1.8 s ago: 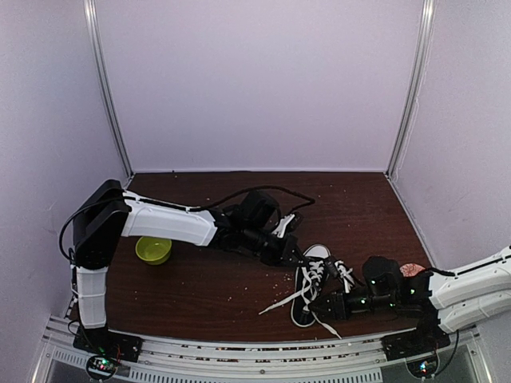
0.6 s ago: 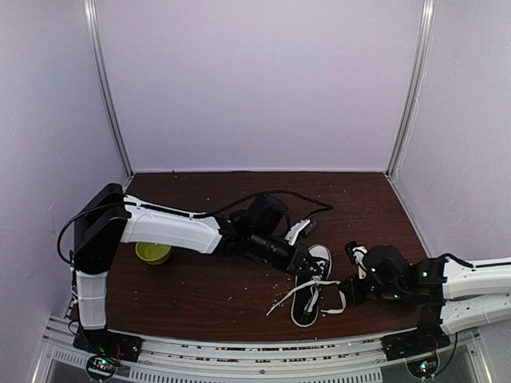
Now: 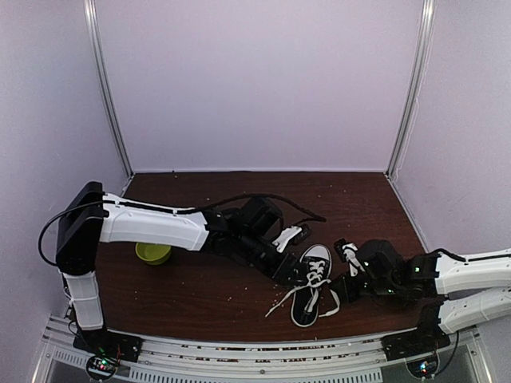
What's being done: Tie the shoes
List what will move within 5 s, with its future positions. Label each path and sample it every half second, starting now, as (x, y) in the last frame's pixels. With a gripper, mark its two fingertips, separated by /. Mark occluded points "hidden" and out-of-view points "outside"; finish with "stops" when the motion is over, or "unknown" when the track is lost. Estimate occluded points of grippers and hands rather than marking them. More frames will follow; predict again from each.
left gripper: (300, 286)/(305, 282) (307, 278)/(311, 275) (308, 277)/(312, 274) (306, 278)/(310, 274) (305, 277)/(309, 274) (305, 277)/(309, 274) (305, 276)/(309, 273) (305, 276)/(309, 273) (303, 278)/(307, 275) (303, 279)/(307, 275) (297, 267)/(300, 264)
right gripper: (329, 282)/(330, 286) (327, 282)/(328, 286) (326, 282)/(327, 286) (325, 282)/(326, 286) (323, 281)/(323, 284) (316, 278)/(317, 281) (313, 278)/(314, 281) stops

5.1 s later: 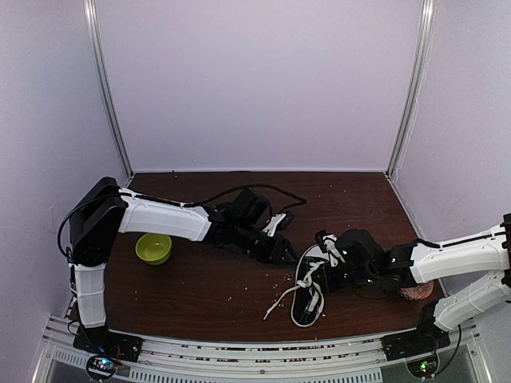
left gripper: (295, 264)/(298, 261) (304, 272)/(307, 268) (306, 274)/(310, 270) (307, 275)/(311, 271) (306, 278)/(310, 272) (304, 278)/(309, 273) (302, 278)/(308, 273) (302, 278)/(308, 273) (303, 278)/(307, 274) (299, 276)/(302, 272) (287, 275)/(288, 272)
right gripper: (311, 275)/(312, 278) (311, 275)/(312, 278) (311, 275)/(312, 278) (312, 276)/(313, 279) (313, 277)/(314, 280) (312, 276)/(314, 281) (312, 275)/(313, 283) (303, 279)/(307, 287) (307, 277)/(309, 282) (322, 268)/(323, 272) (333, 268)/(334, 272)

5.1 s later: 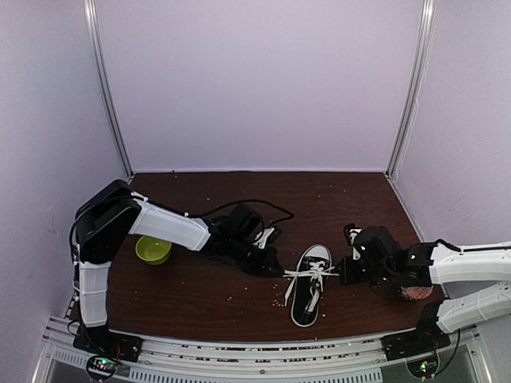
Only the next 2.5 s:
left gripper: (283, 275)/(284, 272) (279, 274)/(281, 271) (276, 260)/(279, 257) (254, 232)/(257, 228) (186, 200)/(190, 194) (121, 209)/(121, 192)
right gripper: (335, 269)/(337, 273) (339, 269)/(341, 273) (341, 266)/(344, 273) (347, 254)/(351, 265) (362, 232)/(366, 244) (403, 208)/(402, 222)

